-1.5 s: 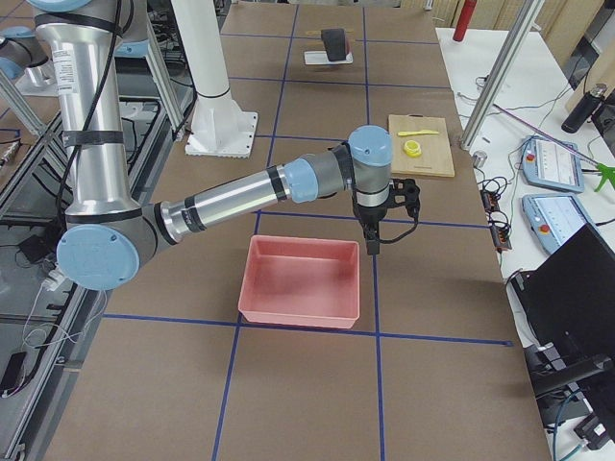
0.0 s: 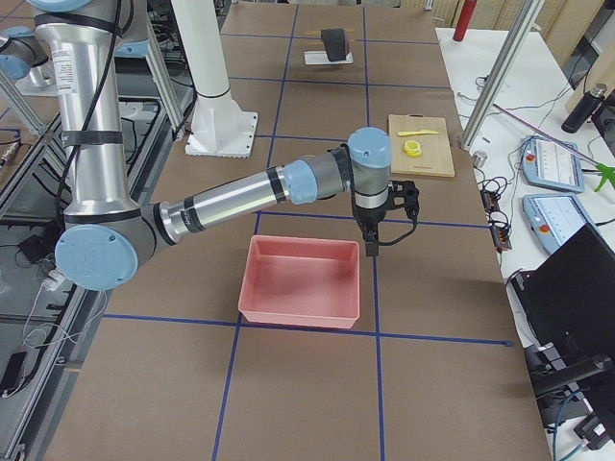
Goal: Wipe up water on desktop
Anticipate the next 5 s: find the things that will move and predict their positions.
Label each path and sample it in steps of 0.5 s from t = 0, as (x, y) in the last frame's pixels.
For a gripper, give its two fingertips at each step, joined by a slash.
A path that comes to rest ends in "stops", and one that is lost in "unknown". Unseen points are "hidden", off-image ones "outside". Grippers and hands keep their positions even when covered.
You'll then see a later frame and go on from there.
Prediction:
robot's left gripper: (357, 2)/(356, 8) (359, 6)/(358, 12) (353, 11)/(355, 15) (349, 12)/(352, 15) (342, 21)/(345, 25) (336, 33)/(339, 38) (329, 32)/(332, 36) (327, 33)/(330, 35) (327, 34)/(328, 35) (324, 31)/(324, 31) (335, 32)/(335, 32)
robot's right gripper: (367, 225)/(371, 254) (367, 221)/(371, 251) (368, 218)/(372, 247) (365, 213)/(370, 242) (361, 210)/(366, 239) (360, 210)/(365, 239) (359, 210)/(364, 239) (358, 210)/(364, 239) (358, 211)/(363, 239) (358, 211)/(363, 239) (358, 188)/(365, 215)

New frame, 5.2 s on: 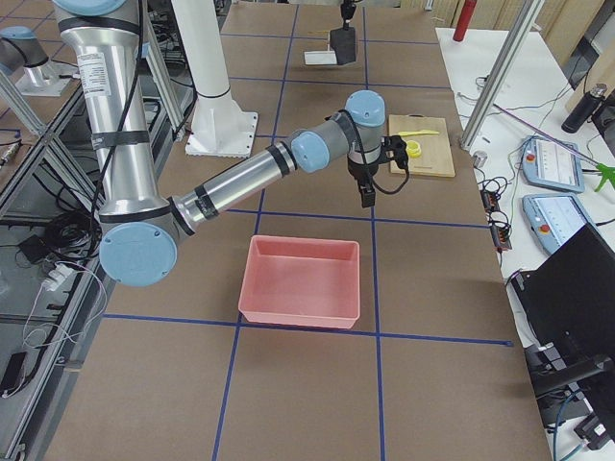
dark gray cloth: (343, 45) (347, 62) (351, 79) (355, 97) (344, 101) (338, 103) (333, 104) (331, 102) (329, 101) (321, 131) (314, 159)
robot's left gripper: (349, 35)/(350, 35) (362, 48)/(363, 48) (362, 71)/(362, 71) (355, 82)/(355, 82) (345, 88)/(346, 88) (338, 90)/(338, 90) (331, 89)/(331, 89) (330, 89)/(330, 89) (333, 84)/(336, 84) (352, 55)/(364, 51) (359, 50)/(372, 47)
robot's right gripper: (359, 170)/(366, 194) (351, 130)/(359, 152) (336, 105)/(346, 124) (324, 94)/(335, 111) (319, 92)/(329, 108) (318, 94)/(329, 109) (319, 94)/(328, 108) (322, 99)/(324, 103) (322, 100)/(322, 101) (316, 118)/(316, 119) (310, 157)/(310, 158)

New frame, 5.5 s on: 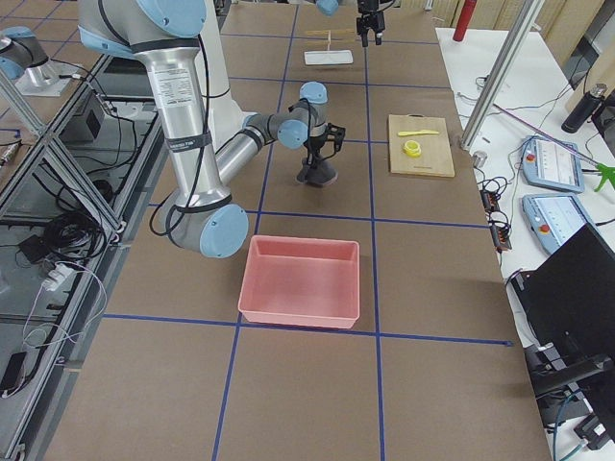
dark gray cloth: (317, 173) (321, 163) (325, 153) (322, 148) (317, 144) (314, 153) (313, 172) (312, 186) (314, 158) (316, 130) (319, 159)
robot's left gripper: (364, 50)/(376, 48) (366, 49)/(378, 48) (368, 46)/(380, 44) (370, 36)/(379, 36) (371, 19)/(373, 23) (367, 14)/(366, 20) (366, 12)/(366, 19) (367, 7)/(367, 14) (367, 6)/(367, 13) (368, 4)/(367, 11) (369, 0)/(369, 7)
robot's right gripper: (314, 166)/(314, 167) (319, 136)/(319, 137) (322, 145)/(322, 146) (322, 164)/(321, 165) (313, 137)/(313, 138) (312, 123)/(312, 124) (312, 162)/(312, 163) (309, 183)/(308, 184) (309, 152)/(308, 153) (314, 119)/(314, 120) (318, 150)/(318, 151)

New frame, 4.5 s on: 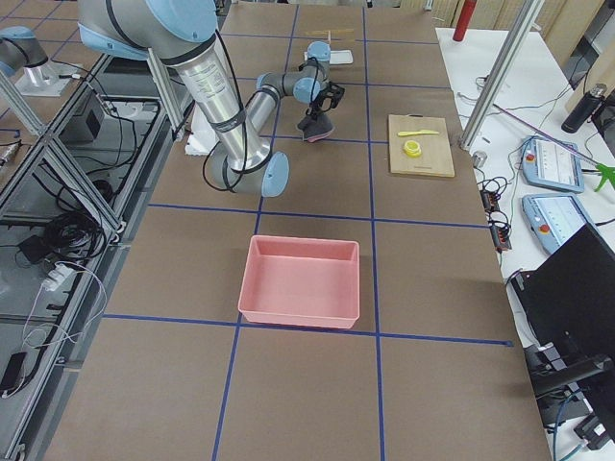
dark gray cloth: (316, 128) (320, 162) (323, 197) (324, 228) (319, 249) (313, 270) (308, 287) stops
robot's left gripper: (368, 3)/(367, 11) outside/(369, 7) outside/(369, 7) outside/(369, 5) outside/(371, 5) outside/(370, 5) outside/(363, 1) outside/(356, 1) outside/(356, 2) outside/(353, 5) outside/(353, 7)
robot's right gripper: (315, 120)/(314, 121) (318, 153)/(318, 154) (323, 184)/(322, 185) (318, 231)/(317, 233) (304, 261)/(303, 269) (316, 246)/(315, 272) (340, 250)/(340, 279) (344, 248)/(343, 278) (336, 252)/(340, 282) stops

